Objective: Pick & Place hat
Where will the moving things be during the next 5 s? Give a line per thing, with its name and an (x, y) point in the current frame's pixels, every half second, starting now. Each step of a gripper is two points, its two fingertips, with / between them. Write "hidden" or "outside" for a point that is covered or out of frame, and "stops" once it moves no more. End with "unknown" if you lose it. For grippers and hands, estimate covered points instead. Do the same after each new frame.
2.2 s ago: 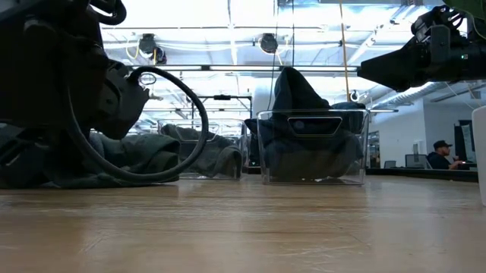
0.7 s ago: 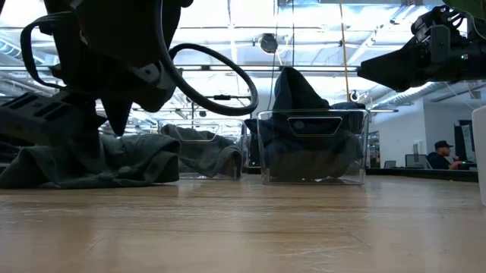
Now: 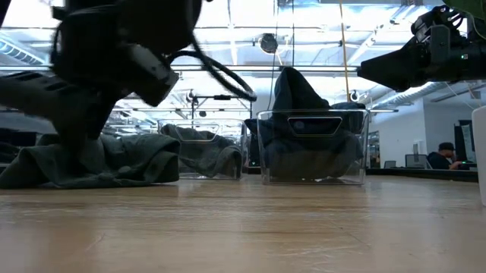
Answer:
olive green baseball cap: (93, 158) (93, 158) (93, 158) (93, 159) (99, 143) (96, 125) (85, 114) (76, 107) (79, 118) (70, 143) (63, 147)
olive green baseball cap: (88, 163) (88, 163) (88, 163) (88, 163) (92, 151) (88, 137) (77, 128) (69, 123) (72, 131) (66, 156) (60, 162)
robot's left gripper: (92, 135)/(74, 149) (126, 111)/(124, 119) (127, 113)/(119, 125) (136, 141)/(120, 158) (131, 141)/(130, 142) (123, 96)/(122, 96) (104, 85)/(103, 85) (100, 85)/(100, 85) (107, 98)/(107, 98) (98, 140)/(98, 140) (98, 134)/(89, 139)

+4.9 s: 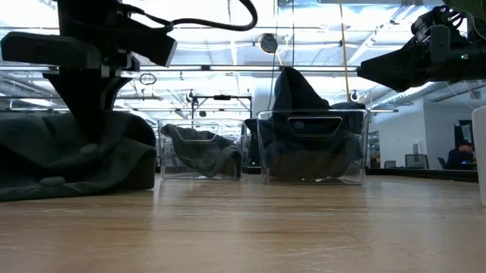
olive green baseball cap: (64, 147) (61, 147) (64, 129) (66, 110) (65, 55) (40, 17) (63, 16) (113, 23) (163, 25) (188, 38) (205, 75)
robot's left gripper: (98, 136)/(92, 140) (83, 131)/(69, 138) (65, 120)/(64, 121) (91, 87)/(91, 87) (84, 20)/(84, 19) outside outside outside outside (195, 8)/(195, 8) (213, 48)/(213, 49)

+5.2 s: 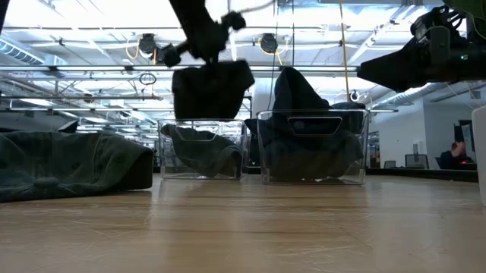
olive green baseball cap: (212, 90) (204, 116) (203, 132) (202, 138) (202, 139) (202, 135) stops
robot's left gripper: (217, 67)/(217, 67) (212, 91)/(212, 91) (214, 109)/(214, 109) (211, 121)/(211, 121) (217, 119)/(207, 123) (222, 116)/(202, 125) (229, 88)/(211, 102) (223, 31)/(212, 52) outside outside outside

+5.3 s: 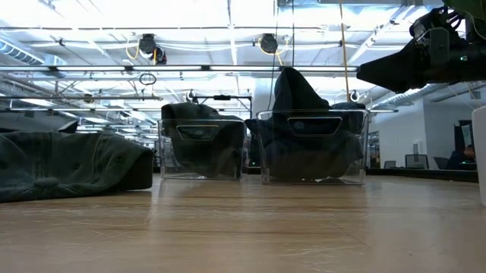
olive green baseball cap: (61, 165) (61, 165) (61, 165) (61, 165) (61, 165) (61, 166) (61, 167) (68, 134) (80, 58) (75, 14) (116, 4)
robot's left gripper: outside outside (97, 22)/(114, 6) (40, 68)/(48, 67) (26, 120)/(32, 126) (18, 156)/(21, 168) (27, 163)/(28, 167) (21, 154)/(21, 154) (92, 62)/(92, 61) (93, 13)/(93, 13) outside

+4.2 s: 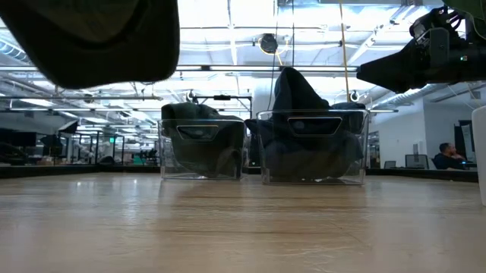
olive green baseball cap: (202, 131) (202, 131) (202, 131) (202, 131) (202, 131) (202, 131) (202, 131) (202, 133) (203, 140) stops
olive green baseball cap: (85, 23) (68, 8) (148, 2) (179, 7) (193, 16) (201, 44) (204, 67) (202, 95) (204, 117) (207, 124) (207, 120)
robot's left gripper: (97, 36)/(97, 36) (82, 9)/(81, 9) outside (181, 0)/(181, 0) (200, 4)/(200, 4) (202, 39)/(202, 39) (207, 63)/(207, 63) (207, 93)/(207, 93) (211, 123)/(211, 123) (209, 140)/(209, 140) (215, 122)/(213, 126)

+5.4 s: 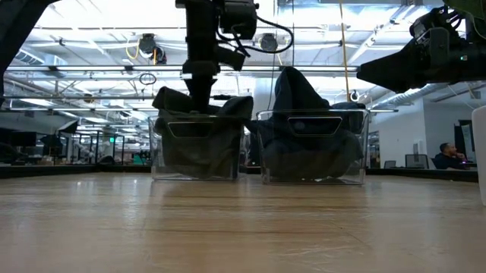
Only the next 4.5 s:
robot's left gripper: (205, 110)/(202, 115) (206, 77)/(204, 78) (167, 70)/(164, 70) (130, 107)/(132, 107) (113, 145)/(114, 147) (102, 172)/(93, 175) (115, 183)/(103, 185) (117, 183)/(105, 185) (144, 148)/(148, 146) (156, 110)/(165, 99)

